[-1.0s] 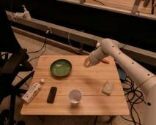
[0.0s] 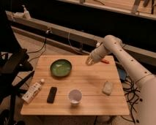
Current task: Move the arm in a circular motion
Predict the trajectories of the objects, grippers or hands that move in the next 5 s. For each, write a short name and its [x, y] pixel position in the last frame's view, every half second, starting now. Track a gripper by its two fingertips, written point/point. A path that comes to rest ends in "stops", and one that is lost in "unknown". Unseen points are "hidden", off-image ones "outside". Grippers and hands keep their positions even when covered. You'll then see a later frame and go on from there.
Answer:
robot's right gripper: [87, 65]/[86, 64] [80, 62]/[80, 61] [88, 63]/[86, 60] [89, 66]/[85, 59] [89, 68]/[85, 61] [93, 67]/[89, 61] [91, 64]/[91, 63] [104, 67]/[103, 66] [110, 73]/[110, 72] [102, 76]/[101, 75] [86, 74]/[86, 74]

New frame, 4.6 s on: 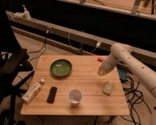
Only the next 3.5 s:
robot's right gripper: [99, 76]/[98, 75] [84, 74]/[83, 73] [77, 65]/[76, 64] [81, 62]/[81, 62] [88, 62]/[87, 61] [99, 65]/[99, 64] [106, 72]/[102, 67] [106, 74]/[101, 66]

